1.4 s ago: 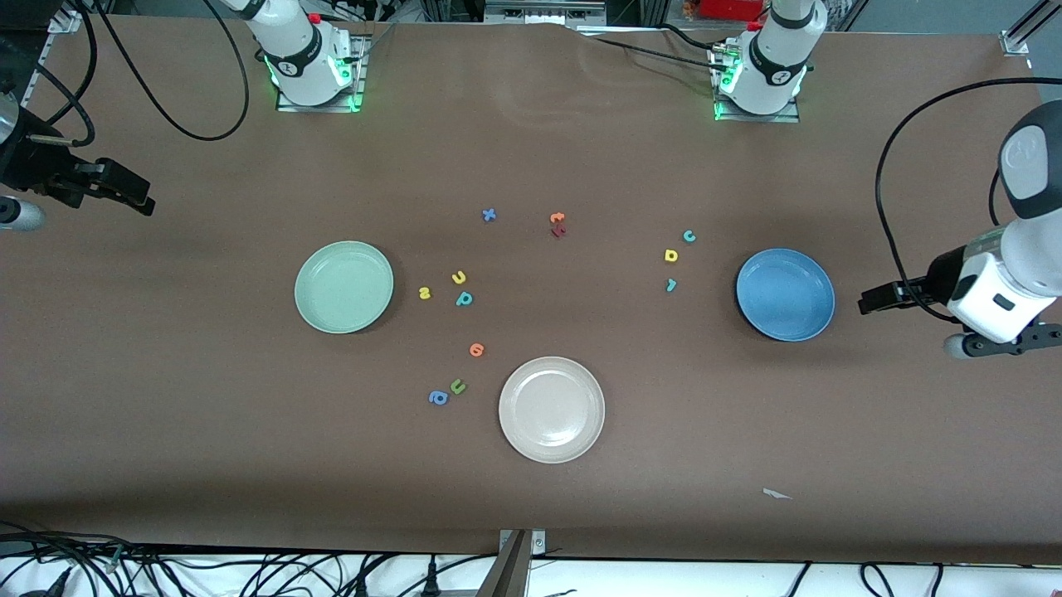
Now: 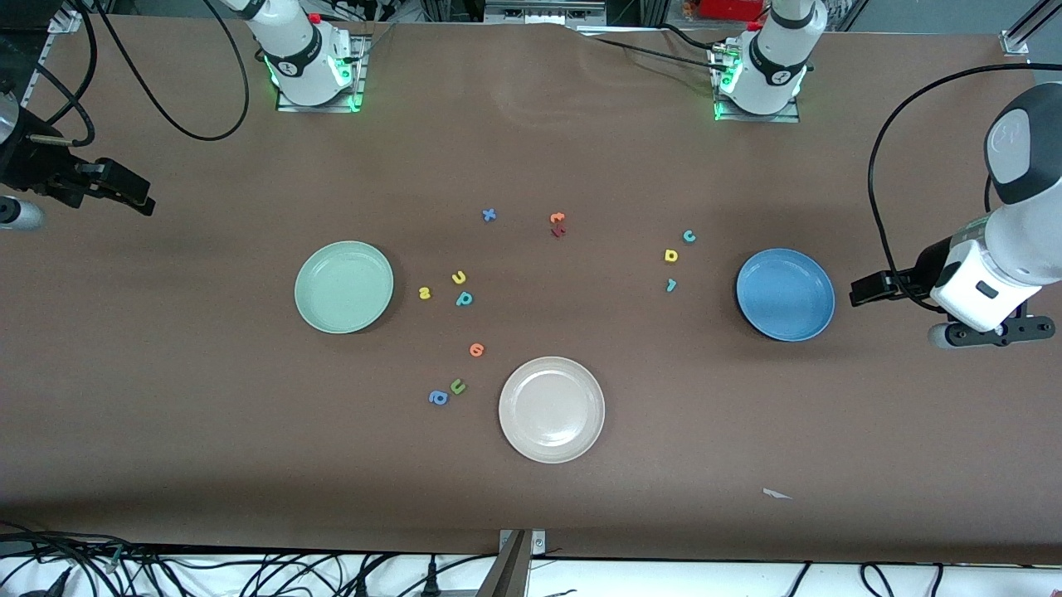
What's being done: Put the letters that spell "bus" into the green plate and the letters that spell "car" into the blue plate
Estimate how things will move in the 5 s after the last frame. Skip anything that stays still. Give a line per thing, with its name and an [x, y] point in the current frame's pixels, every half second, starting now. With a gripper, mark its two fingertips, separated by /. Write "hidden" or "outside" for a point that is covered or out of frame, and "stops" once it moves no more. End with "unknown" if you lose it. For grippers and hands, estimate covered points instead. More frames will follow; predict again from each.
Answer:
robot's left gripper: [853, 300]/[911, 295] [851, 297]/[909, 292] [840, 292]/[898, 288] [831, 288]/[889, 286] [830, 289]/[888, 286] [830, 289]/[887, 286] [829, 289]/[886, 287] [828, 290]/[885, 287] [827, 290]/[884, 288] [827, 290]/[884, 288] [816, 295]/[871, 292]
robot's right gripper: [84, 202]/[149, 209] [84, 202]/[149, 209] [84, 202]/[149, 209] [84, 201]/[150, 209] [85, 201]/[150, 208] [85, 200]/[150, 208] [86, 200]/[151, 207] [145, 224]/[206, 232] [241, 265]/[296, 276] [339, 294]/[383, 314] [408, 291]/[431, 313]

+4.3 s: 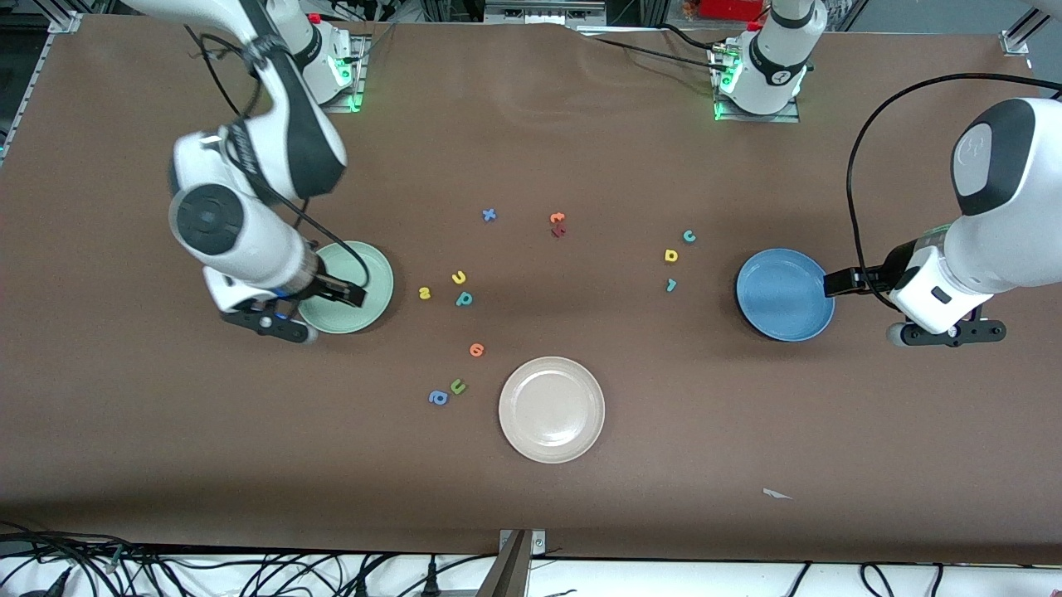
robot's left gripper: [827, 290]/[884, 288] [824, 292]/[881, 289] [802, 299]/[854, 297] [787, 306]/[836, 304] [765, 303]/[813, 299] [695, 306]/[740, 298] [652, 299]/[691, 289] [652, 298]/[688, 289] [653, 300]/[681, 292] stops
robot's right gripper: [303, 286]/[352, 301] [390, 294]/[424, 321] [410, 287]/[425, 304] [411, 286]/[425, 304] [415, 287]/[429, 304] [418, 287]/[431, 303] [420, 291]/[428, 300] [385, 284]/[394, 293] [356, 285]/[366, 293] [349, 276]/[378, 302] [397, 273]/[436, 295]

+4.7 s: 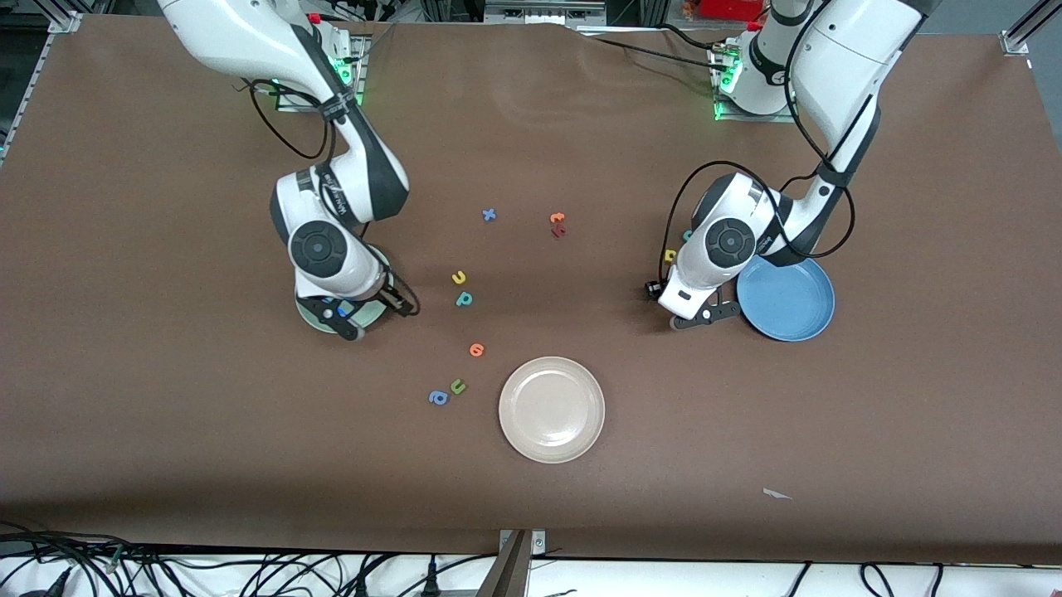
teal letter b: [465, 298] hidden hidden hidden hidden hidden hidden hidden hidden hidden [334, 267]
robot's left gripper: [654, 296]/[683, 289] [658, 292]/[676, 288] [660, 291]/[673, 288] [663, 290]/[668, 289] [685, 287]/[690, 285] [743, 266]/[748, 266] [761, 262]/[766, 262] [754, 267]/[775, 267] [701, 263]/[745, 262] [658, 264]/[699, 260] [646, 255]/[680, 251]
robot's right gripper: [363, 277]/[397, 305] [406, 281]/[445, 302] [454, 292]/[479, 302] [455, 295]/[479, 305] [455, 293]/[476, 302] [454, 301]/[465, 306] [402, 293]/[414, 297] [332, 271]/[345, 274] [319, 263]/[343, 268] [346, 256]/[384, 265] [413, 256]/[445, 272]

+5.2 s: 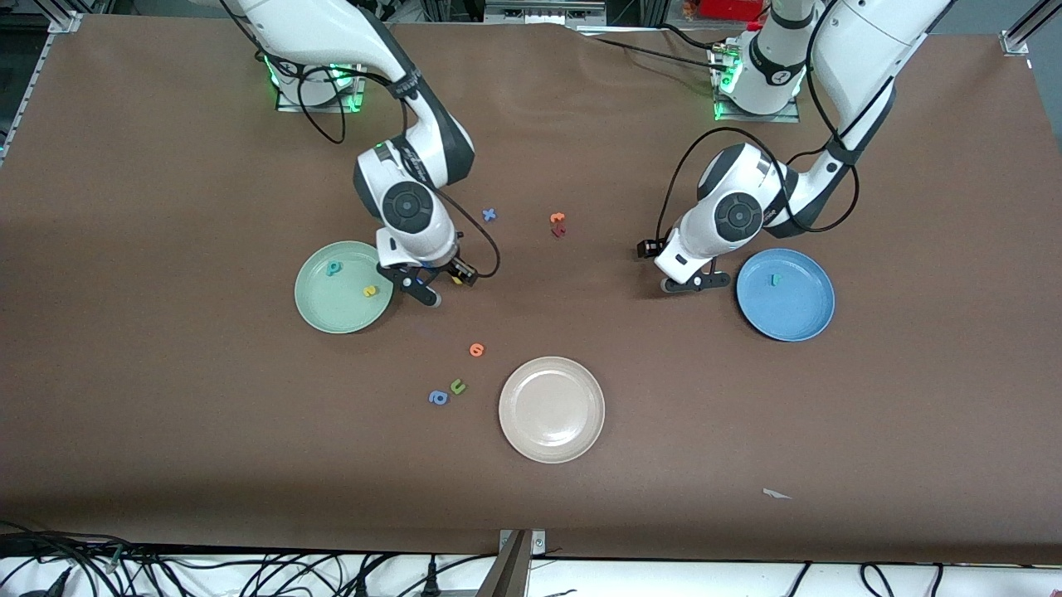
yellow letter u: [458, 277] hidden hidden hidden hidden hidden hidden [350, 269] stops
robot's left gripper: [646, 254]/[680, 251] [648, 256]/[678, 253] [655, 258]/[669, 256] [658, 260]/[672, 258] [714, 272]/[728, 271] [746, 273]/[760, 272] [745, 274]/[771, 273] [699, 268]/[742, 265] [663, 246]/[703, 242] [664, 233]/[701, 230] [664, 232]/[698, 229]
robot's right gripper: [433, 259]/[462, 278] [450, 266]/[472, 286] [452, 270]/[468, 284] [455, 274]/[464, 282] [419, 277]/[428, 285] [351, 270]/[362, 277] [340, 262]/[357, 271] [315, 256]/[358, 275] [219, 256]/[274, 265] [175, 246]/[235, 247] [147, 231]/[210, 230]

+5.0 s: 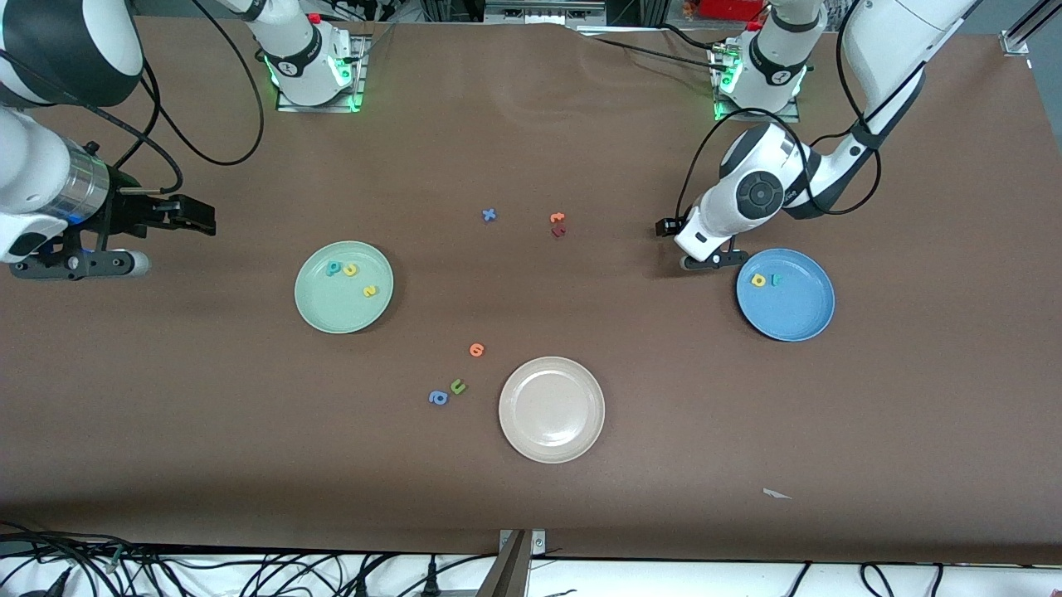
robot's left gripper: [664, 232]/[698, 229] [667, 232]/[699, 229] [671, 233]/[698, 229] [675, 235]/[701, 231] [678, 234]/[693, 231] [681, 233]/[689, 232] [681, 233]/[689, 232] [684, 235]/[691, 234] [695, 244]/[703, 243] [713, 251]/[722, 250] [790, 277]/[797, 276]
robot's right gripper: [147, 231]/[210, 230] [145, 232]/[206, 231] [101, 207]/[167, 207] stops

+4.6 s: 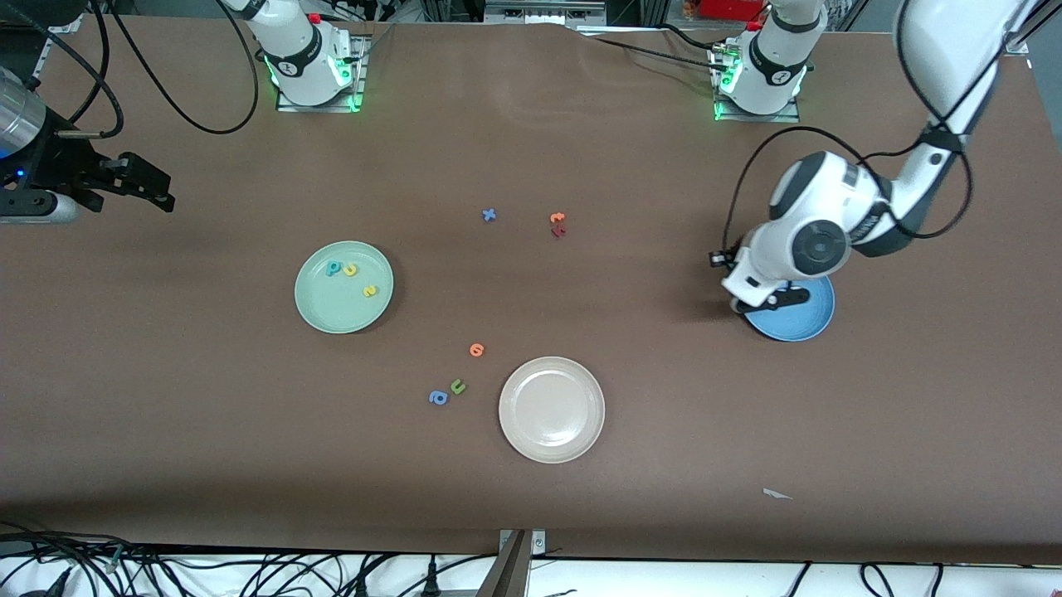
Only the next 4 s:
robot's left gripper: [729, 257]/[737, 255] [794, 280]/[804, 279] [775, 288]/[812, 286] [802, 290]/[853, 286] [853, 275]/[911, 267] [843, 280]/[899, 271] [870, 271]/[924, 264] stops

